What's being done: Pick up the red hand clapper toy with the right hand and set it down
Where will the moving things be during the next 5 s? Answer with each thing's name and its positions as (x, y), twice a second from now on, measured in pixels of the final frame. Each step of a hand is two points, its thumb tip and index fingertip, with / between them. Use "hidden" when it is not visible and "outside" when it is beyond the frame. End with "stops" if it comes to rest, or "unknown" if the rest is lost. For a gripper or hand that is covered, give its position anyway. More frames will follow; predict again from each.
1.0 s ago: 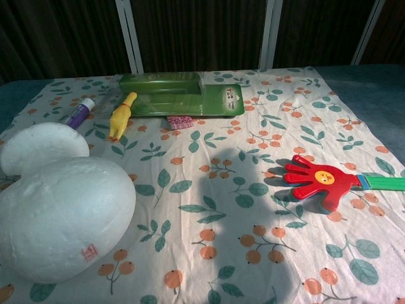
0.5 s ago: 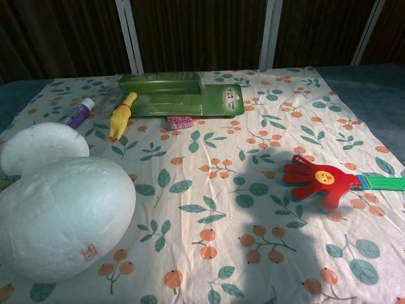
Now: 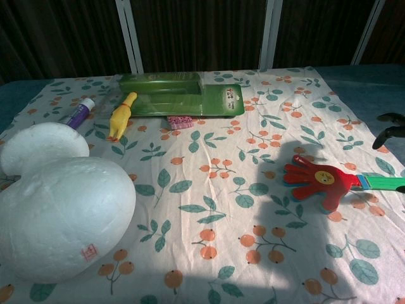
red hand clapper toy: (334, 182) (334, 182) (335, 183) (329, 176) (321, 170) (317, 152) (316, 128) (318, 130) (340, 87) (340, 94) (327, 157)
right robot hand: (396, 189)/(375, 148) (371, 194)/(360, 171) (366, 195)/(365, 176) (365, 185)/(362, 168) (360, 181)/(356, 163) (357, 161)/(351, 146) (355, 140)/(347, 124) (356, 132)/(346, 117) (378, 101)/(372, 83) (379, 108)/(372, 90) (369, 154)/(360, 140)

